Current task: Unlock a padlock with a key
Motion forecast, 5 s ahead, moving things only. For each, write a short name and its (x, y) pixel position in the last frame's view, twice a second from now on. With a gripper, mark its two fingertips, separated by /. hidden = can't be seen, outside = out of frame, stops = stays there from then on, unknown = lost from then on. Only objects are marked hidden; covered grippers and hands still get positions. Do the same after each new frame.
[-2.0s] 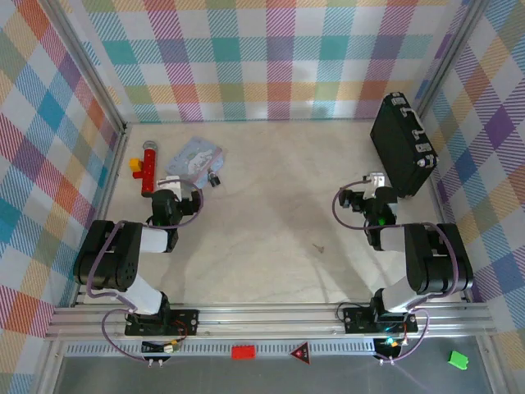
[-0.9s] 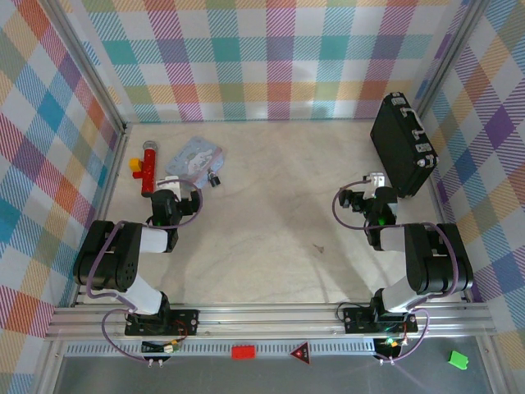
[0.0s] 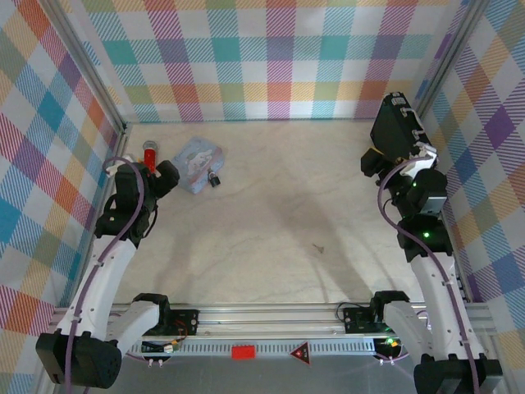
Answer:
small metal key: (319, 248) (319, 248) (319, 248) (319, 248) hidden hidden (266, 215) (263, 215) hidden (249, 218) (246, 211)
robot's left gripper: (142, 185)/(168, 167) (203, 212)/(230, 209) (216, 225)/(242, 230) (219, 228)/(245, 233) (221, 226)/(247, 231) (222, 222)/(248, 227) (227, 209)/(250, 210) (241, 209)/(255, 212) (247, 212)/(254, 213) (248, 211)/(249, 211) (245, 202)/(245, 202)
robot's right gripper: (375, 148)/(402, 158) (326, 195)/(354, 203) (320, 237)/(340, 243) (324, 249)/(334, 252) (323, 247)/(327, 248) (310, 232)/(311, 232) (276, 219)/(276, 219) (264, 219)/(265, 219) (255, 219)/(255, 219) (252, 221)/(253, 221) (258, 209)/(262, 208)

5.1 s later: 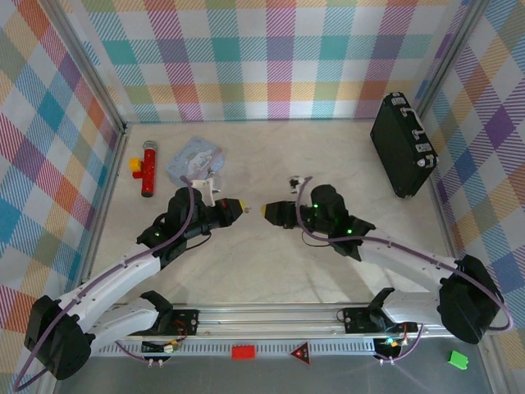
small metal key: (245, 209) (249, 202) (253, 196) (253, 194) (253, 192) (253, 191) (253, 191) (268, 195) (288, 200) (293, 205) (295, 211)
robot's left gripper: (243, 202)/(243, 202) (246, 197)/(246, 197) (253, 188)/(253, 188) (255, 187)/(255, 187) (254, 186)/(254, 186) (252, 185)/(252, 184) (252, 184)/(252, 184) (241, 191)/(251, 185) (208, 188)/(231, 181) (206, 191)/(227, 188) (207, 181)/(225, 176)
robot's right gripper: (264, 205)/(271, 204) (266, 193)/(274, 195) (260, 193)/(264, 195) (257, 188)/(259, 190) (260, 184)/(261, 185) (258, 183)/(258, 184) (256, 183)/(256, 184) (268, 182)/(268, 183) (292, 195)/(292, 195) (297, 201)/(297, 201) (299, 205)/(299, 205)

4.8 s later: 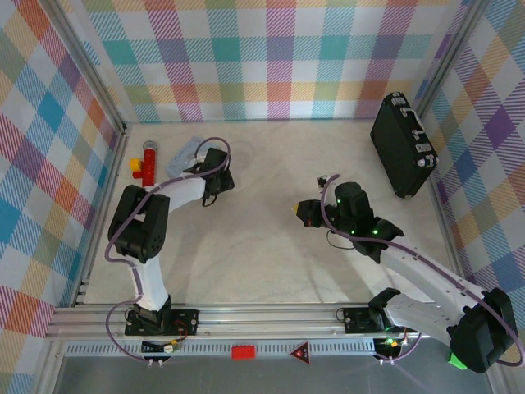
small metal key: (294, 209) (295, 213) (295, 213) (297, 216) (299, 217) (299, 218) (299, 220) (299, 222) (299, 224) (297, 227) (295, 230)
light blue tin box: (194, 164) (191, 163) (190, 162) (190, 162) (192, 161) (249, 172) (261, 198) stops
robot's left gripper: (209, 184)/(227, 179) (207, 177)/(221, 172) (208, 176)/(217, 172) (208, 175)/(214, 172) (213, 175)/(216, 174) (257, 193)/(260, 193) (267, 224)/(270, 224) (257, 229)/(268, 231) (256, 226)/(264, 228) (257, 224)/(263, 226) (261, 223)/(264, 224)
robot's right gripper: (299, 203)/(299, 203) (299, 207)/(299, 207) (299, 208)/(300, 208) (301, 209)/(301, 209) (304, 211)/(304, 211) (306, 213)/(306, 213) (305, 214)/(305, 214) (303, 215)/(303, 215) (302, 216)/(303, 216) (300, 218)/(300, 218) (297, 220)/(297, 220)

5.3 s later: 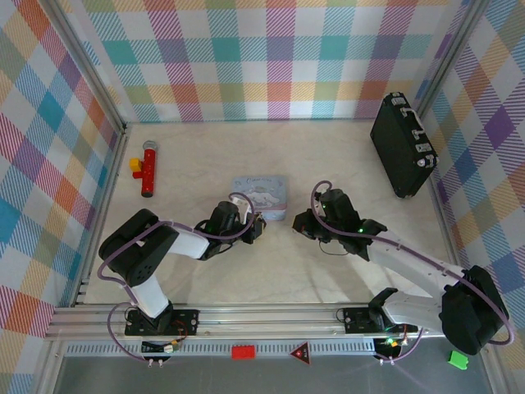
small metal key: (294, 231) (284, 240) (284, 238) (288, 227) (287, 225) (290, 220) (289, 218) (288, 217) stops
small black padlock: (262, 223) (266, 226) (269, 225) (272, 217) (274, 212) stops
robot's left gripper: (262, 223)/(264, 224) (266, 227)/(268, 227) (270, 226)/(271, 226) (272, 218)/(273, 218) (275, 212)/(276, 211) stops
robot's right gripper: (295, 220)/(296, 220) (288, 234)/(289, 234) (291, 233)/(291, 233) (291, 222)/(291, 222) (291, 219)/(291, 219) (295, 215)/(295, 215) (293, 213)/(293, 213) stops

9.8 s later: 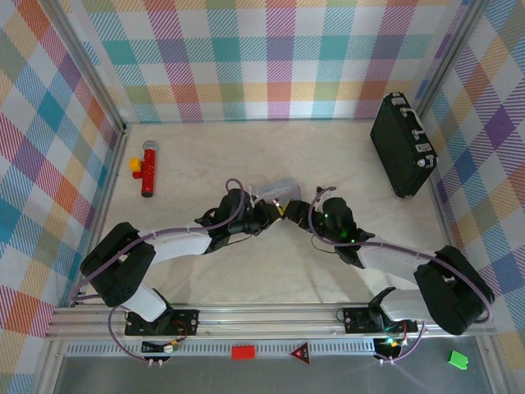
small metal key: (285, 217) (272, 226) (263, 227) (263, 229) (260, 231) hidden hidden (262, 230) (262, 228) stops
small black padlock: (280, 211) (266, 218) (258, 219) (257, 221) (255, 221) (255, 221) (255, 220) (257, 220) (259, 219) stops
light blue tin box: (275, 199) (266, 199) (262, 200) (262, 202) (260, 202) (260, 202) (260, 202) (261, 202) (262, 202) (264, 201) (266, 199)
robot's left gripper: (282, 213)/(283, 212) (266, 219)/(267, 218) (257, 219)/(259, 218) (256, 220)/(258, 220) (256, 223)/(257, 222) (256, 222)/(257, 222) (257, 221)/(258, 221) (258, 221)/(259, 220) (258, 223)/(260, 222) (254, 224)/(263, 220) (237, 217)/(248, 213)
robot's right gripper: (288, 202)/(297, 207) (293, 223)/(310, 215) (277, 237)/(291, 220) (267, 235)/(278, 222) (262, 228)/(271, 218) (263, 227)/(270, 220) (264, 225)/(266, 222) (265, 223)/(265, 223) stops

